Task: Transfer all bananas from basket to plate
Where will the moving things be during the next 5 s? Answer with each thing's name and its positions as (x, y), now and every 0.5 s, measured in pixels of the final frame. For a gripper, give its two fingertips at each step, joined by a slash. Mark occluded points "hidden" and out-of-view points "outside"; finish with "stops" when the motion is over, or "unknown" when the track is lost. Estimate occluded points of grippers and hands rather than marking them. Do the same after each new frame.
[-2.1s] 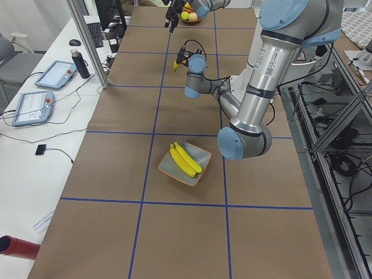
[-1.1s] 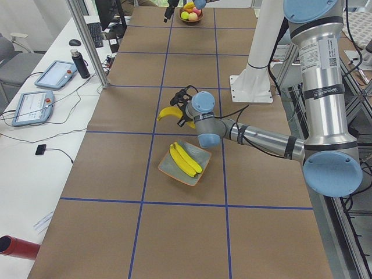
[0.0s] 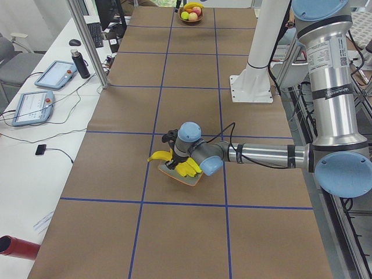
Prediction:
yellow banana: (165, 157) (178, 166) stops
yellow banana: (193, 6) (193, 6) (193, 6) (193, 6) (193, 6) (193, 6) (192, 4) (190, 3) hidden hidden (170, 2)
robot's left gripper: (173, 168)/(178, 165) (171, 169)/(184, 162) (164, 159)/(179, 150) (157, 153)/(172, 144) (157, 152)/(172, 143) (157, 151)/(172, 142) (157, 150)/(172, 142) (157, 150)/(172, 142) (157, 150)/(172, 141) (152, 134)/(165, 123) (157, 105)/(167, 94)
robot's right gripper: (176, 12)/(177, 7) (177, 10)/(178, 5) (178, 7)/(179, 2) (185, 4)/outside (188, 4)/outside (192, 6)/(191, 2) (191, 6)/(191, 4) (189, 4)/(188, 2) outside outside outside

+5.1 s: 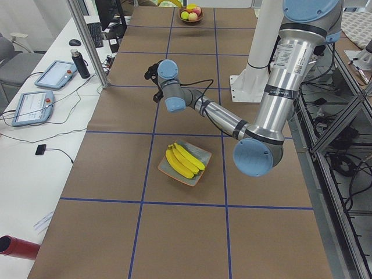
yellow banana: (170, 2) (170, 14) (170, 26) (170, 38) (175, 41) (179, 44) (184, 48) (181, 56) (178, 66) (181, 98) (184, 130)
robot's left gripper: (159, 100)/(169, 89) (172, 74)/(181, 62) (179, 64)/(186, 51) (186, 56)/(193, 43) (189, 55)/(195, 41) (189, 55)/(196, 41) (190, 54)/(195, 45) (191, 54)/(194, 48) (190, 72)/(192, 66) (188, 109)/(192, 103) (188, 146)/(194, 142)
robot's right gripper: outside (161, 7)/(163, 7) (162, 22)/(165, 22) (171, 36)/(174, 37) (178, 40)/(180, 41) (180, 42)/(182, 43) (182, 43)/(184, 45) (176, 38)/(179, 42) (168, 36)/(173, 37) (165, 31)/(171, 28) (169, 21)/(172, 15)

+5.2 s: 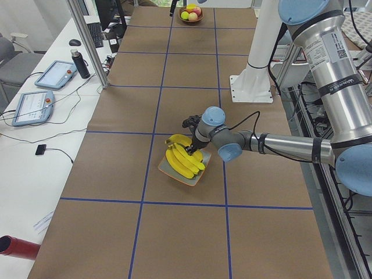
yellow banana: (185, 144) (190, 149) (195, 153) (195, 153) (195, 153) (195, 153) (195, 153) (195, 153) (195, 153) (195, 153) hidden
robot's left gripper: (190, 155)/(196, 151) (197, 156)/(203, 153) (195, 158)/(206, 154) (185, 156)/(200, 149) (163, 153)/(176, 141) (162, 166)/(168, 149) (170, 187)/(174, 166) (171, 190)/(174, 169) (170, 191)/(174, 170) (174, 194)/(178, 173) (182, 200)/(184, 178)
robot's right gripper: (171, 16)/(173, 10) (172, 14)/(173, 8) (171, 14)/(173, 8) (171, 14)/(173, 8) (172, 15)/(174, 8) (175, 11)/(176, 5) (183, 6)/(183, 0) (189, 2)/outside (190, 1)/outside stops

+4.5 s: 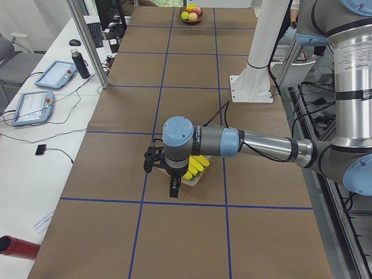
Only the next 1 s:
robot's left gripper: (174, 194)/(178, 173) (183, 200)/(185, 178) (185, 203)/(187, 181)

